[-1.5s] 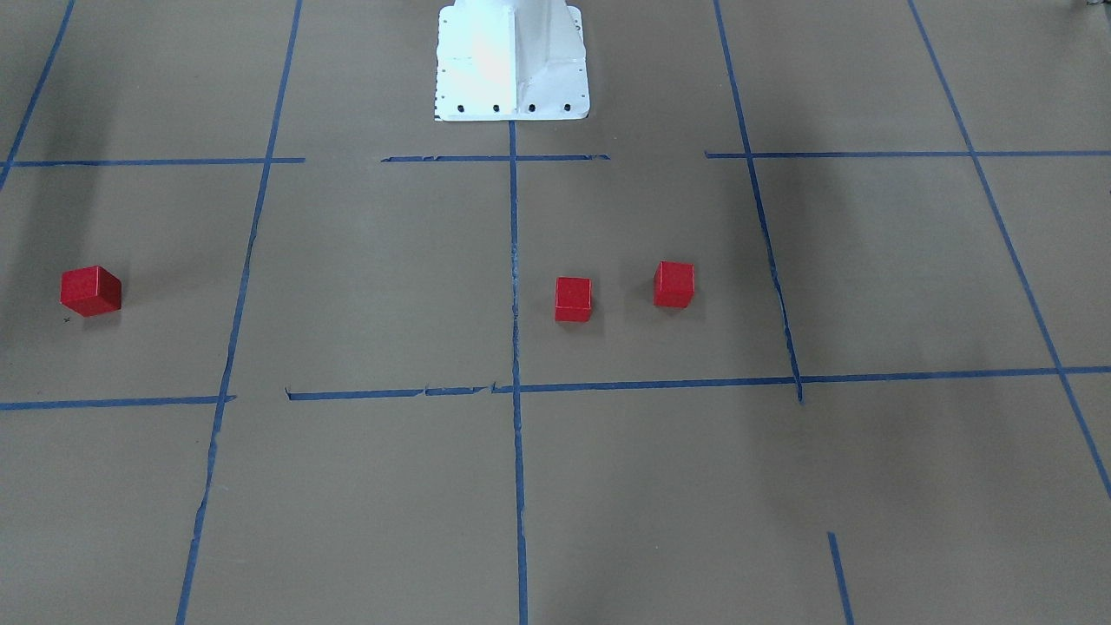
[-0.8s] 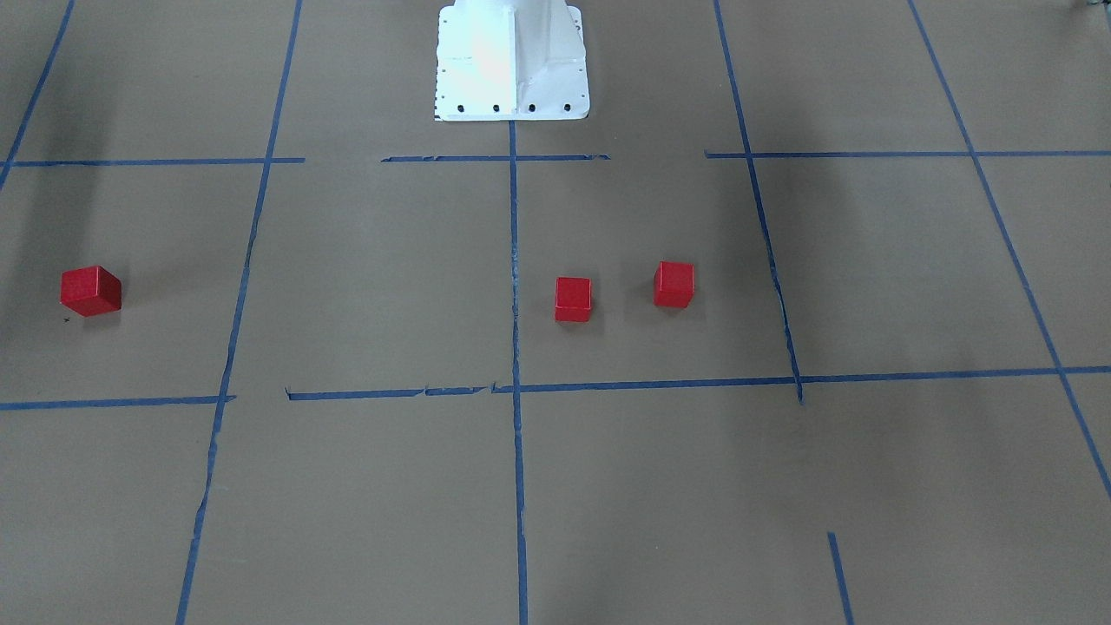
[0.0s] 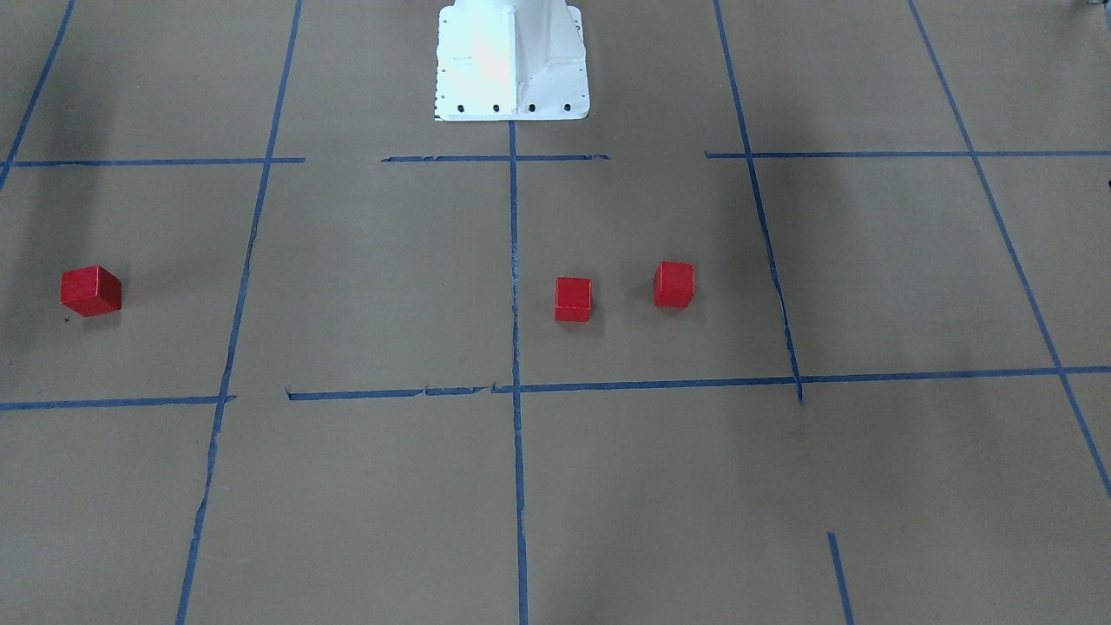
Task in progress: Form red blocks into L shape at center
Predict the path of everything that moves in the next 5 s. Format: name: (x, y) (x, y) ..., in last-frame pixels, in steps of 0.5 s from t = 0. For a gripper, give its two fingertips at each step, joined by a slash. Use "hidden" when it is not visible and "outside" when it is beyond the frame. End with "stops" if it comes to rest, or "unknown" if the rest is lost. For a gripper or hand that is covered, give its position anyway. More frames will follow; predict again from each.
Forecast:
red cube: (90, 290) (90, 290) (90, 290) (90, 290) (94, 290) (105, 290) (116, 290) (214, 266) (331, 238) (399, 227) (466, 217)
robot's right gripper: outside (7, 205)/outside (79, 236)/(11, 245) (108, 253)/(42, 267) (112, 263)/(46, 279) (116, 278)/(51, 294) (122, 289)/(84, 299) (232, 256)/(196, 267) (418, 220)/(383, 226) (516, 206)/(482, 207) (533, 210)/(500, 210)

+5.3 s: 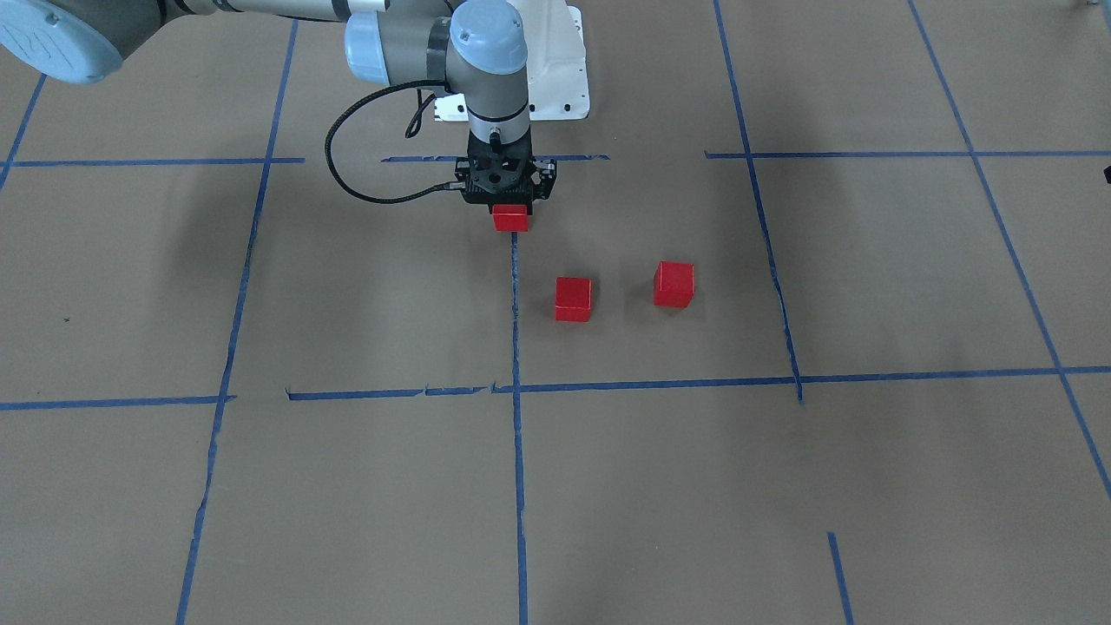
robot's left gripper: outside/(1109, 177) outside/(1109, 177) outside/(1109, 177) outside/(1109, 177) outside/(1109, 176) outside/(1109, 176) outside/(1069, 179) (988, 219)/(932, 198) (786, 241)/(729, 222) (631, 236)/(572, 225) (597, 255)/(539, 250)
robot's right gripper: (529, 212)/(496, 211) (529, 214)/(496, 213) (529, 214)/(496, 213) (529, 213)/(496, 212) (544, 208)/(488, 208) (541, 192)/(482, 195) (471, 160)/(406, 165) (338, 172)/(266, 178) (223, 190)/(149, 198) (188, 193)/(115, 200) (187, 194)/(114, 201)

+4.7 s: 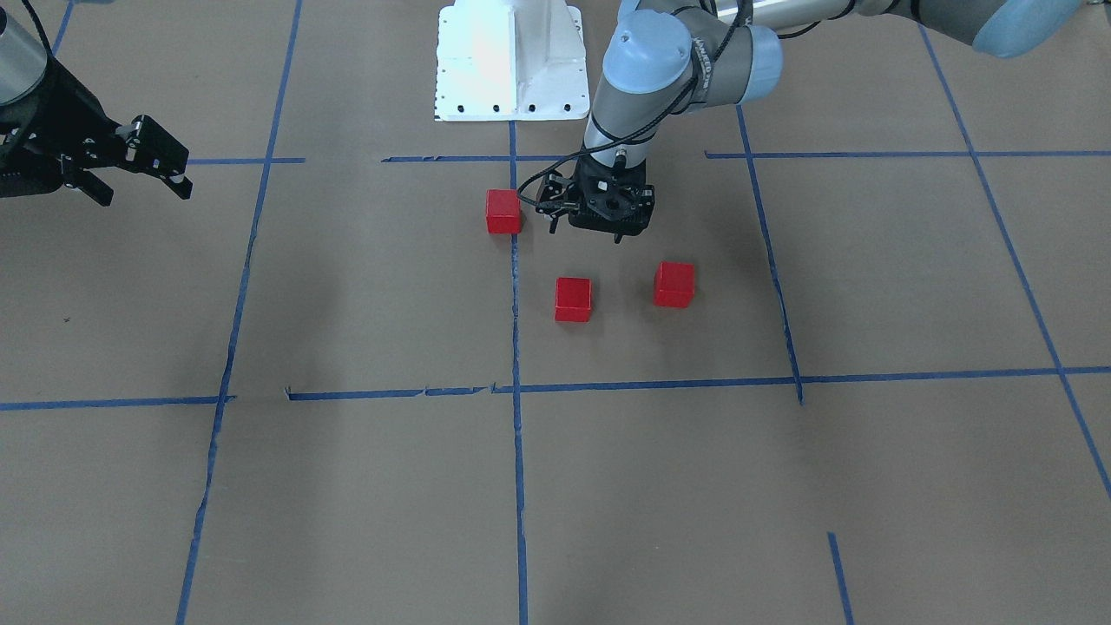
red cube: (573, 299) (573, 299) (573, 299) (573, 299) (564, 300) (555, 301) (542, 294) (524, 269) (505, 245) stops
robot's left gripper: (614, 240)/(555, 231) (591, 264)/(532, 261) (596, 283)/(537, 283) (601, 289)/(542, 290) (600, 296)/(548, 297) (587, 308)/(552, 308) (554, 294)/(519, 295) (527, 259)/(493, 262) (521, 244)/(487, 247) stops

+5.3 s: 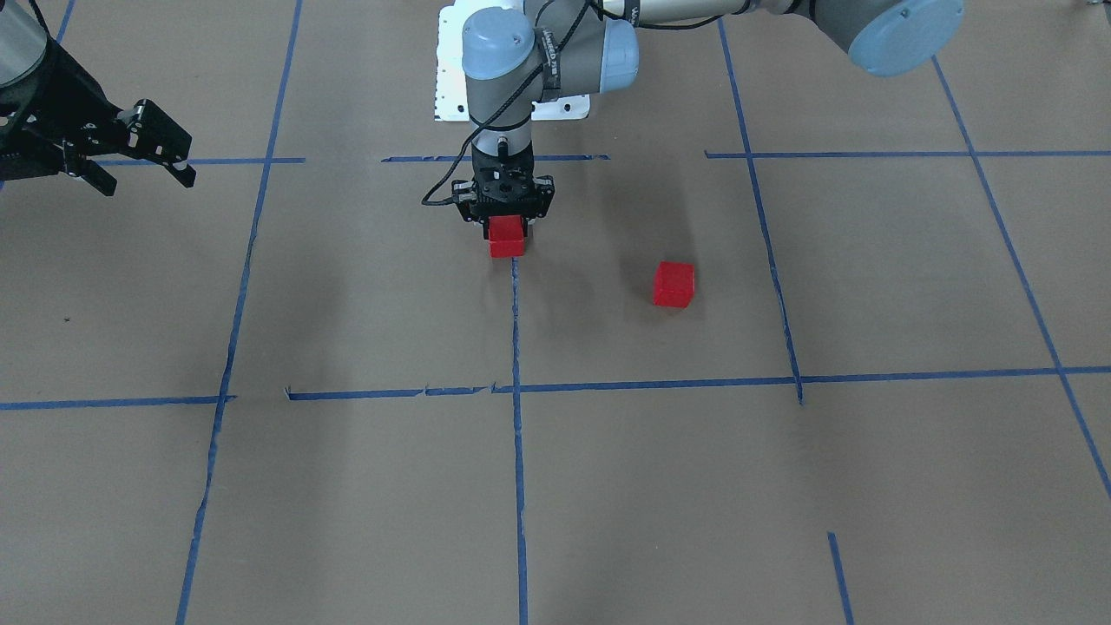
red cube: (673, 285) (673, 285) (673, 285) (673, 285) (673, 285) (673, 285) (673, 285) (673, 285) (673, 285) (659, 273) (637, 256)
robot's left gripper: (521, 236)/(487, 238) (529, 230)/(494, 232) (535, 217)/(477, 218) (573, 214)/(511, 212) (676, 263)/(612, 261) (722, 279)/(662, 274) (720, 286)/(661, 282) (710, 286)/(651, 281) (702, 287)/(646, 283) (686, 290)/(652, 288) (664, 271)/(629, 268)

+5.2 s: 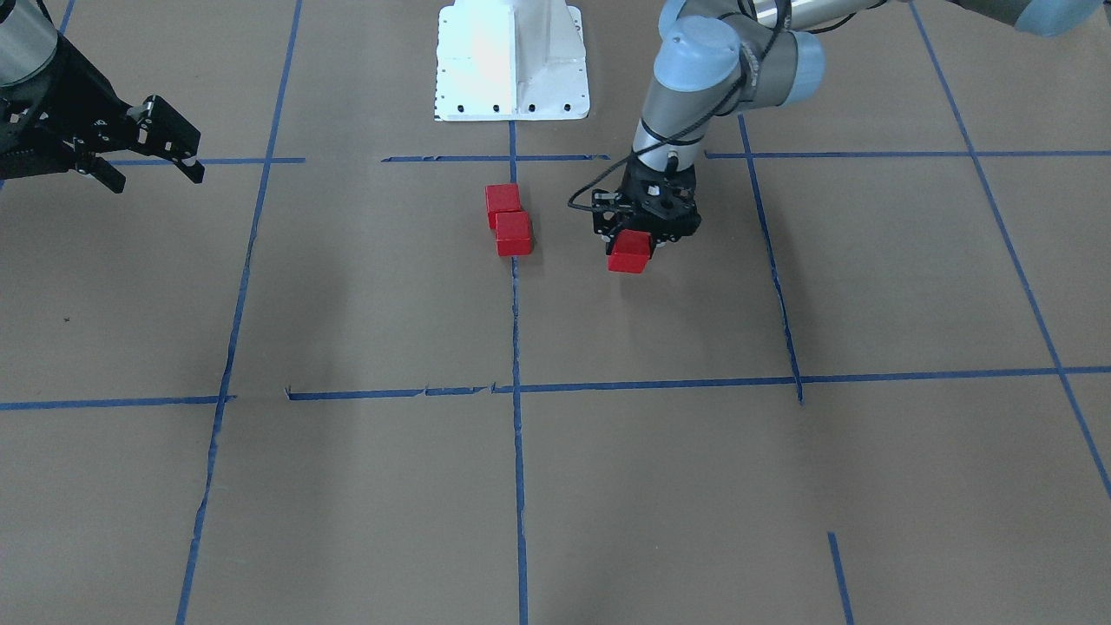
red cube: (630, 250) (597, 227) (575, 221) (572, 225) (573, 231) (562, 233) (551, 234) (546, 234) stops
robot's left gripper: (642, 255)/(607, 251) (593, 215)/(561, 223) (580, 211)/(563, 232) (582, 217)/(579, 243) (569, 227)/(569, 254) (561, 220)/(560, 247) (550, 224)/(550, 250) (546, 225)/(546, 251) (545, 224)/(544, 251) (544, 224)/(543, 250) (541, 211)/(539, 252)

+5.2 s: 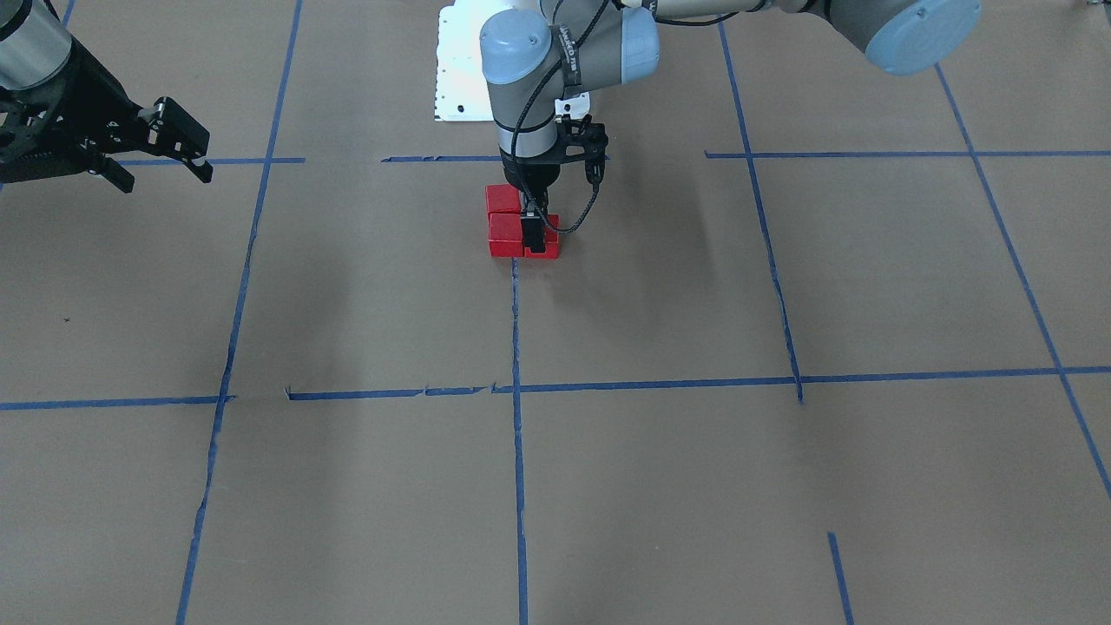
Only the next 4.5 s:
robot's left gripper: (540, 207)/(537, 251) (546, 199)/(538, 244) (605, 187)/(580, 228) (711, 180)/(663, 208) (840, 207)/(775, 217) (998, 241)/(919, 241) outside/(1041, 242) outside/(1046, 240) outside/(1078, 236) outside/(1081, 235)
robot's right gripper: (207, 177)/(134, 187) (207, 176)/(134, 186) (202, 171)/(129, 181) (171, 174)/(96, 180) (117, 196)/(40, 202) (85, 211)/(7, 217) (27, 218)/outside outside outside outside

